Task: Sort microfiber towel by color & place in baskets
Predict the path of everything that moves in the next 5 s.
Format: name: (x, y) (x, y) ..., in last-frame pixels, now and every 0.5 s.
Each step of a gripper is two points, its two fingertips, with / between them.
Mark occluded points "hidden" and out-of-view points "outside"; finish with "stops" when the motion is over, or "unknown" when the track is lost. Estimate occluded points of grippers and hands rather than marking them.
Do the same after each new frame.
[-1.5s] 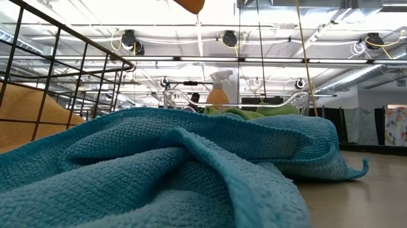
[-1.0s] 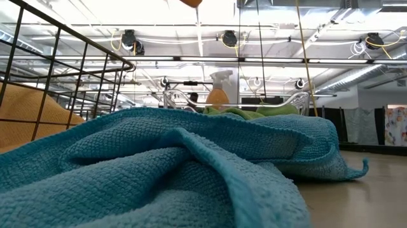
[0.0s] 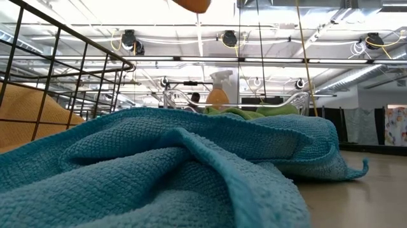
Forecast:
orange microfiber towel: (192, 2) (195, 3) (197, 3) (186, 7) (152, 14) (118, 21) (30, 22) (2, 23) (0, 54) hidden hidden
robot's left gripper: outside outside outside outside outside outside outside outside outside outside (104, 15)/(87, 2)
robot's right gripper: outside outside outside outside outside outside/(235, 4) (242, 2)/(239, 10) (238, 5)/(236, 12) (238, 4)/(236, 11) (238, 5)/(236, 11) (236, 13)/(234, 17)

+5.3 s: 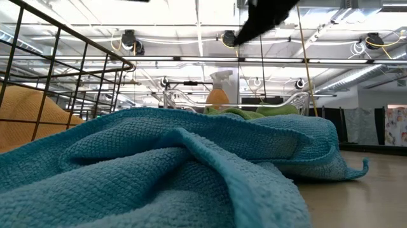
blue microfiber towel: hidden hidden hidden hidden hidden hidden hidden hidden hidden (224, 62) (239, 43)
robot's left gripper: outside (169, 30)/(167, 30) (171, 38)/(169, 40) (168, 44)/(165, 45) (166, 46)/(163, 48) (170, 41)/(166, 44) (170, 40)/(165, 43) (170, 41)/(165, 43) (169, 41)/(165, 43) (172, 37)/(171, 34) outside
robot's right gripper: (233, 43)/(238, 43) (241, 88)/(244, 87) (252, 102)/(254, 103) (249, 119)/(253, 118) (216, 106)/(230, 111) (216, 132)/(233, 134) (219, 148)/(232, 148) (222, 150)/(223, 150) (218, 117)/(218, 117) (210, 54)/(211, 54) outside

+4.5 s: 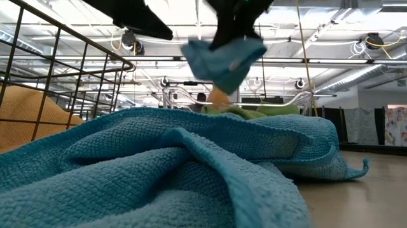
blue microfiber towel: (224, 62) (239, 43) (255, 23) (265, 7) (253, 7) (244, 8) (239, 6) (315, 10) hidden hidden hidden
robot's left gripper: (172, 37)/(171, 34) outside outside outside outside outside outside outside outside outside outside
robot's right gripper: (210, 54)/(211, 54) outside outside outside outside outside outside outside outside outside outside

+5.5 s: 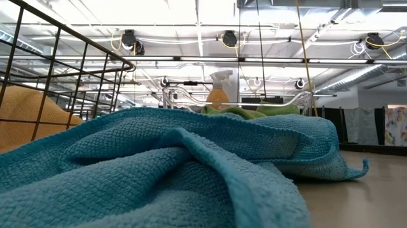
robot's left gripper: outside outside outside outside outside outside outside (158, 35)/(114, 2) (205, 51)/(167, 28) (242, 103)/(217, 106) (241, 182)/(223, 198)

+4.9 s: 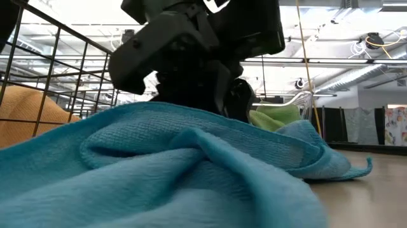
blue microfiber towel: (174, 170) (171, 127) (169, 84) (168, 51) (167, 19) (178, 9) (197, 14) (205, 7) hidden hidden hidden
robot's left gripper: (242, 177)/(220, 194) (227, 121)/(225, 122) outside outside outside outside outside outside outside outside outside

